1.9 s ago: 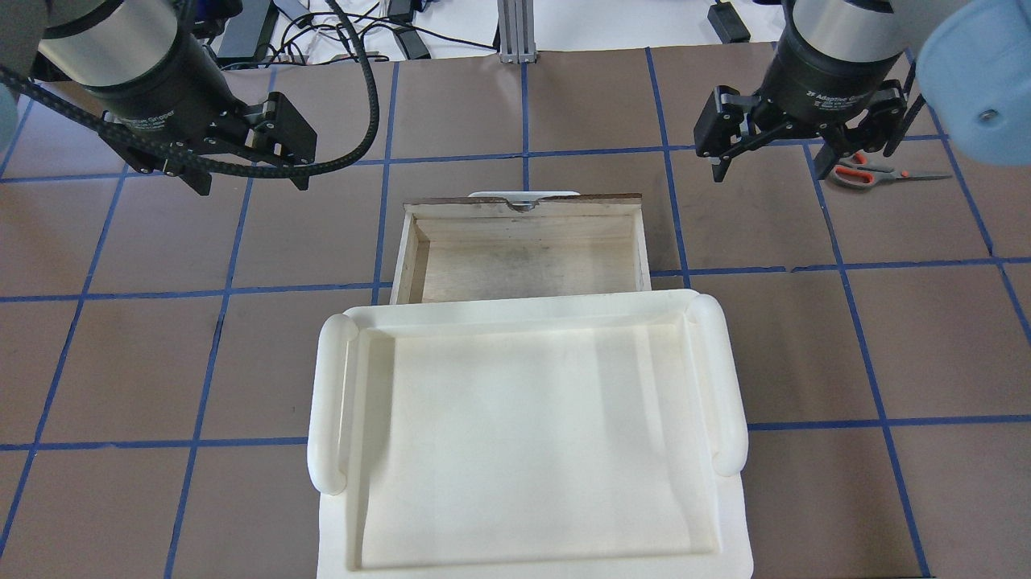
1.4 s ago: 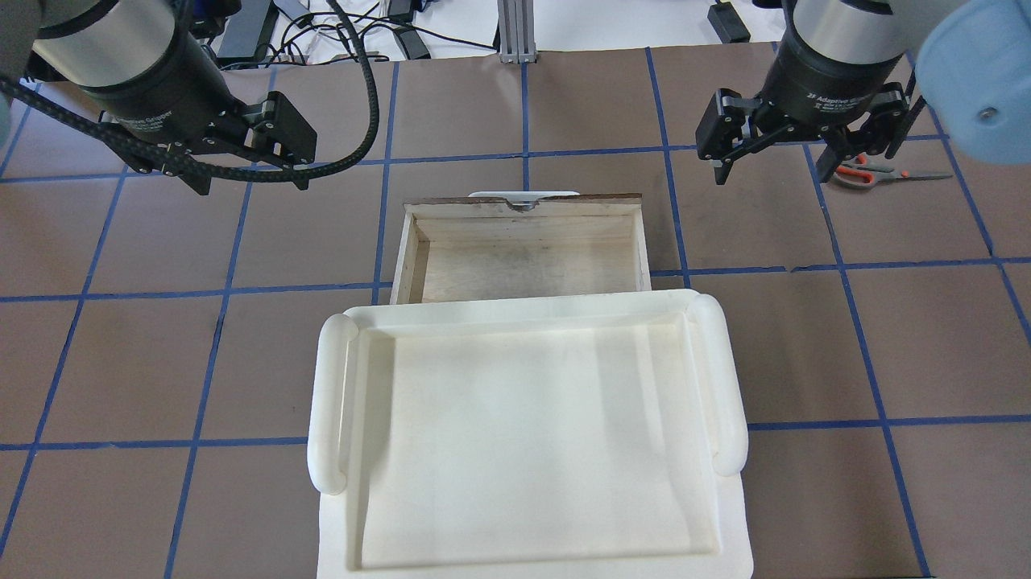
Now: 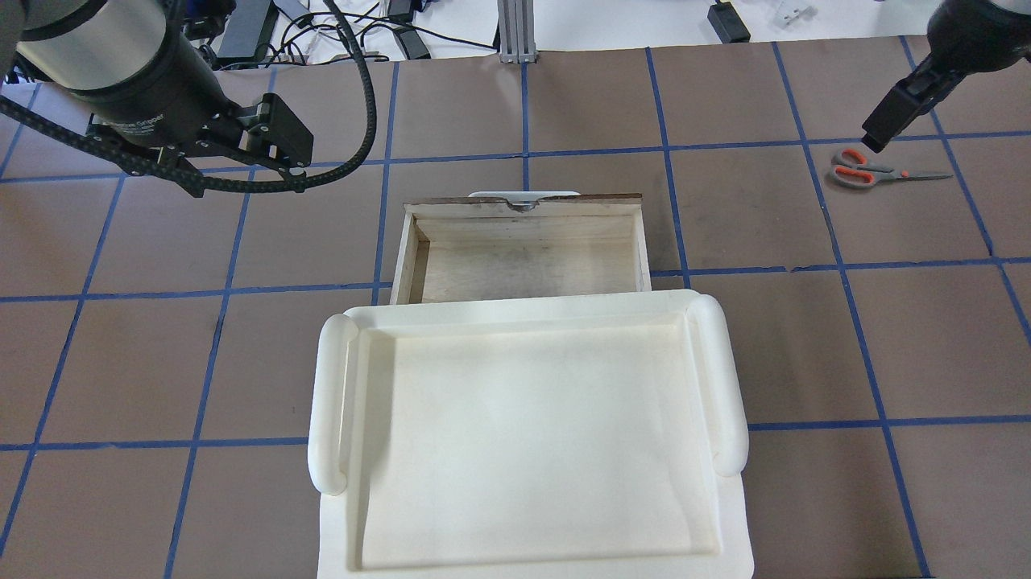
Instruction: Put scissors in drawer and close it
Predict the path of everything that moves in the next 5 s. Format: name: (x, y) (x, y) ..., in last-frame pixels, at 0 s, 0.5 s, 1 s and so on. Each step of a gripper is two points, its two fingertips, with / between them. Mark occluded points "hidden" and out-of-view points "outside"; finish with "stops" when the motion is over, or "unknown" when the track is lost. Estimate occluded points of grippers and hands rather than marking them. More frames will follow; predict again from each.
robot's left gripper: (207, 189)/(300, 184) (204, 192)/(297, 187) (208, 193)/(300, 188) (206, 194)/(298, 188) (205, 196)/(297, 191) (207, 207)/(298, 202) (193, 207)/(286, 204) stops
robot's right gripper: (872, 142)/(933, 95) (936, 142)/(970, 86) (972, 157)/(987, 100) (955, 183)/(956, 130) (949, 193)/(937, 142) (946, 190)/(933, 141) (935, 196)/(923, 149) (935, 190)/(922, 143) (920, 181)/(905, 135) (909, 185)/(893, 140) (906, 187)/(890, 145)

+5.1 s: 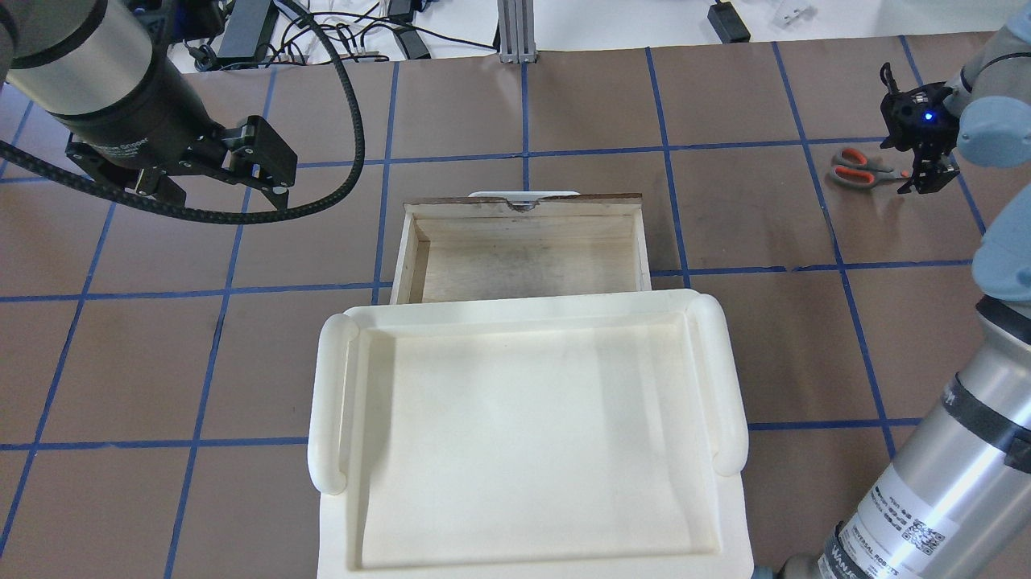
orange and grey scissors: (880, 170) (880, 170) (884, 164) (900, 144) (882, 118) (793, 112) (670, 149) (600, 188) (552, 228) (515, 252) (512, 268)
robot's right gripper: (906, 187)/(890, 145) (898, 185)/(886, 155) (892, 175)/(885, 160) (917, 147)/(909, 132) (902, 120)/(893, 104) (808, 123)/(801, 105) (684, 161)/(682, 143) (600, 215)/(600, 196) (558, 256)/(558, 237) (533, 265)/(532, 247) (527, 276)/(526, 257)

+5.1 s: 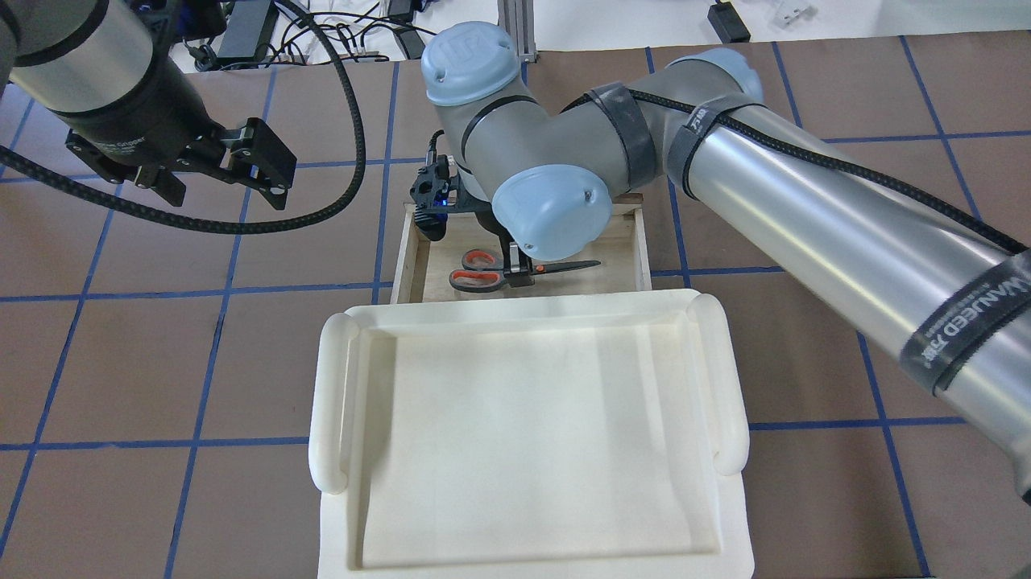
robot's left gripper: (186, 198)/(280, 201) (187, 197)/(280, 200) (200, 203)/(290, 205) (212, 186)/(299, 187) (240, 175)/(320, 177) (259, 178)/(336, 179) (329, 151)/(402, 151) (418, 138)/(485, 132) (471, 149)/(532, 139) (481, 170)/(540, 163) (484, 164)/(542, 160)
robot's right gripper: (528, 279)/(527, 255) (531, 268)/(538, 207) (568, 200)/(622, 154) (653, 140)/(727, 118) (700, 114)/(782, 98) (727, 114)/(813, 99) (702, 122)/(789, 125) stops

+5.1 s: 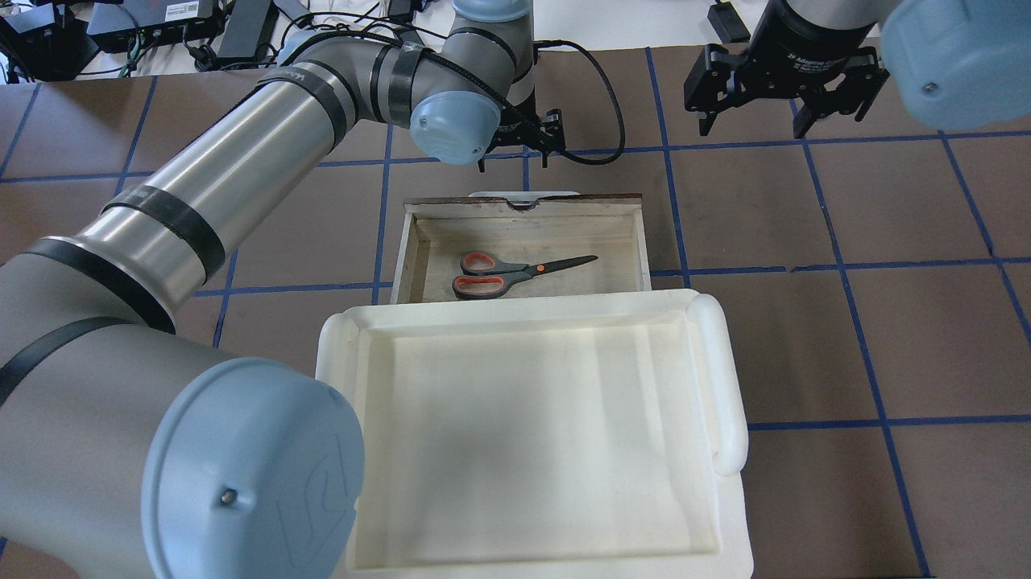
orange and grey scissors: (514, 272) (514, 272) (514, 272) (514, 272) (514, 272) (514, 272) (509, 278) (509, 289) (511, 306) hidden hidden
wooden drawer with white handle: (522, 254) (522, 254) (522, 254) (522, 254) (522, 254) (522, 255) (517, 260) (517, 271) (517, 291) (516, 317) (518, 353)
robot's left gripper: (484, 165)/(541, 161) (483, 179)/(537, 171) (483, 185)/(537, 178) (483, 198)/(536, 192) (484, 210)/(538, 205) (485, 213)/(539, 208) (487, 218)/(543, 213) (486, 220)/(544, 214) (481, 236)/(541, 230) (475, 258)/(538, 252) (468, 286)/(534, 282)

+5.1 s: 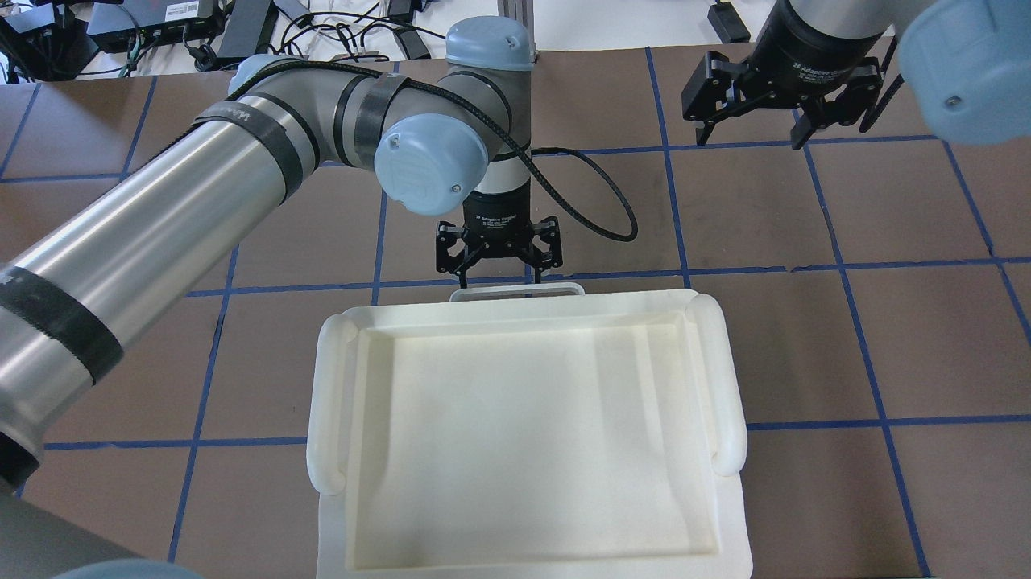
robot's left gripper: (467, 291)/(533, 287) (458, 314)/(525, 312) (463, 319)/(531, 317) (470, 309)/(538, 307) (449, 229)/(519, 226) (419, 172)/(501, 171) (401, 148)/(485, 150) (309, 124)/(397, 123) (247, 134)/(335, 126) (241, 164)/(328, 158) (229, 163)/(315, 156)
robot's right gripper: (703, 138)/(790, 141) (708, 138)/(796, 141) (721, 143)/(811, 144) (725, 145)/(815, 144) (725, 145)/(815, 144) (722, 142)/(811, 142) (702, 144)/(790, 148) stops

